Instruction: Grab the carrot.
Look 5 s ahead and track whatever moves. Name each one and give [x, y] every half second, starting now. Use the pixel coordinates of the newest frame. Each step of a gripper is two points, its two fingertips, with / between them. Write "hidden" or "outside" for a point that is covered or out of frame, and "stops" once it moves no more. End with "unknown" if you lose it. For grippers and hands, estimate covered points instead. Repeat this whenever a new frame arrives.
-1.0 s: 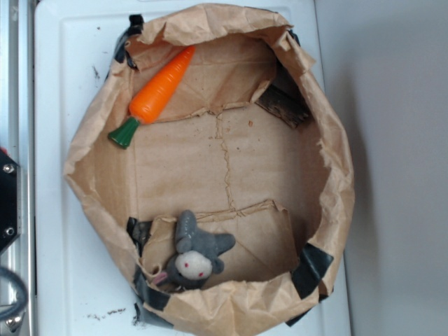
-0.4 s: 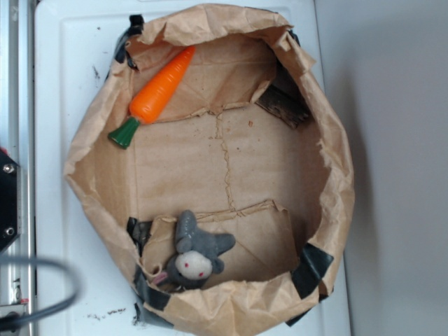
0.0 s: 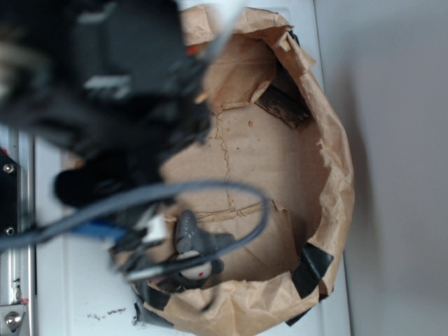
orange toy carrot: [153, 97] [153, 97] [153, 97] [153, 97] [153, 97] [153, 99] [152, 109] [145, 125] [145, 130] [145, 132] [136, 137]
black robot gripper: [143, 213]/[133, 150] [198, 186]/[190, 126] [219, 176]/[210, 119] [214, 153]/[202, 101] [194, 129]/[178, 84] [201, 126]/[180, 85] [203, 129]/[175, 93] [199, 127]/[171, 91] [192, 126]/[165, 93] [184, 127]/[157, 95] [175, 131]/[148, 100]

